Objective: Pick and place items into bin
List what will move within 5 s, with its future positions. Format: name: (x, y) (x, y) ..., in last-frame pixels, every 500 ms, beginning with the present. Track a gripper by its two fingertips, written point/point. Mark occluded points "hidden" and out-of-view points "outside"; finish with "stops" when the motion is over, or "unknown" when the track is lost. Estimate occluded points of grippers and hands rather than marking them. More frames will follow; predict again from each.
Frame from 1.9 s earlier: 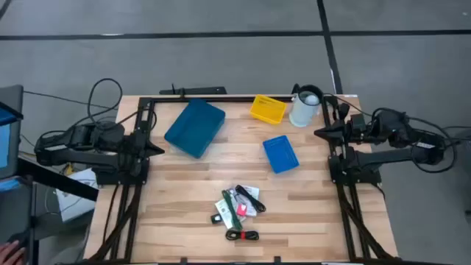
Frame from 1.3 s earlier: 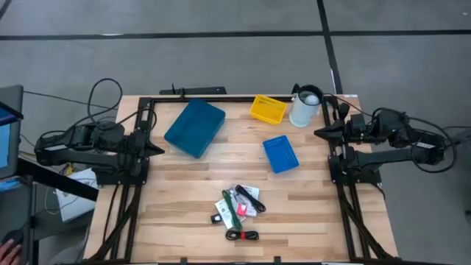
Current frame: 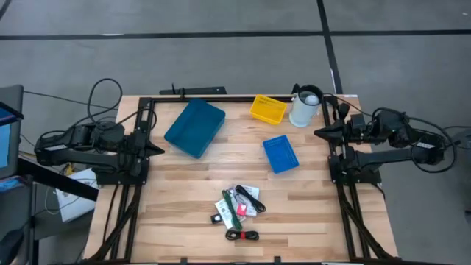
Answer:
robot's right gripper: (313, 133)/(313, 133) (313, 133)/(313, 133) (313, 133)/(313, 133) (313, 133)/(313, 133) (315, 131)/(315, 130) (322, 118)/(322, 118) (290, 119)/(290, 119) (271, 146)/(271, 146) (274, 164)/(274, 163) stops

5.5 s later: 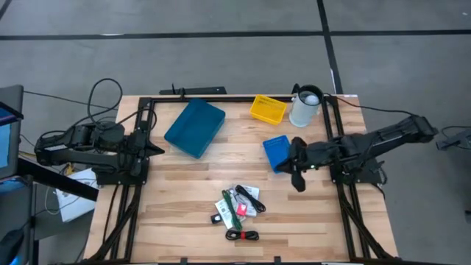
robot's left gripper: (165, 153)/(165, 153) (165, 153)/(165, 153) (167, 149)/(167, 149) (155, 148)/(155, 148) (158, 143)/(158, 143) stops
robot's right gripper: (274, 170)/(274, 169) (270, 174)/(270, 174) (269, 176)/(269, 176) (270, 183)/(270, 180) (270, 190)/(271, 184) (265, 197)/(266, 191) (262, 199)/(264, 192) (264, 198)/(266, 191) (262, 200)/(264, 193) (259, 202)/(261, 194) (257, 205)/(260, 197)

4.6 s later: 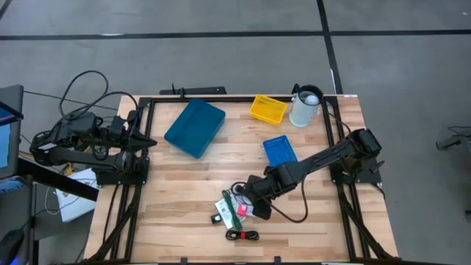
robot's right gripper: (259, 202)/(261, 195) (257, 205)/(259, 196) (257, 205)/(259, 196) (257, 205)/(259, 197) (256, 206)/(254, 199) (249, 206)/(245, 201) (243, 199)/(239, 194) (244, 200)/(240, 194) (246, 202)/(240, 194) (251, 206)/(243, 199) (253, 205)/(245, 198)

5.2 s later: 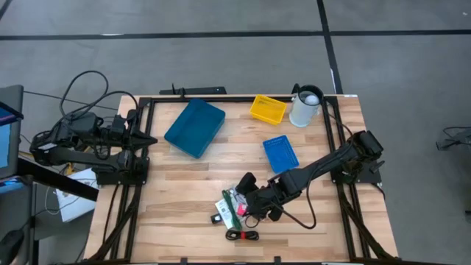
robot's right gripper: (253, 205)/(245, 197) (251, 203)/(244, 194) (250, 208)/(242, 201) (251, 209)/(243, 203) (251, 209)/(243, 203) (250, 211)/(241, 206) (250, 211)/(240, 207) stops

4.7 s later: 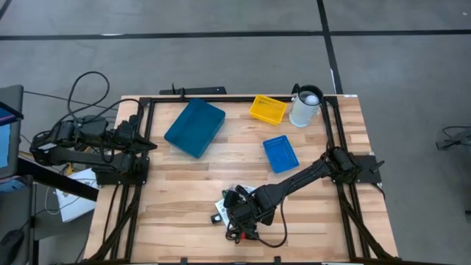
black bundled cable: (251, 199) (251, 199) (251, 199) (251, 199) (251, 199) (251, 199) (251, 199) hidden (261, 193) stops
robot's right gripper: (248, 213)/(238, 209) (248, 213)/(238, 209) (246, 212)/(238, 209) (246, 212)/(239, 209) (245, 211)/(239, 208) (245, 211)/(239, 208) (244, 208)/(238, 205) (247, 199)/(242, 195) (248, 196)/(244, 194) (241, 190)/(238, 188) (233, 187)/(229, 184)

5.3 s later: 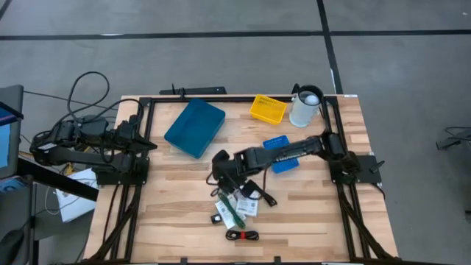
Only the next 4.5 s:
robot's right gripper: (229, 180)/(225, 175) (230, 168)/(225, 163) (229, 165)/(224, 159) (227, 173)/(219, 165) (226, 180)/(218, 172) (226, 181)/(218, 174) stops

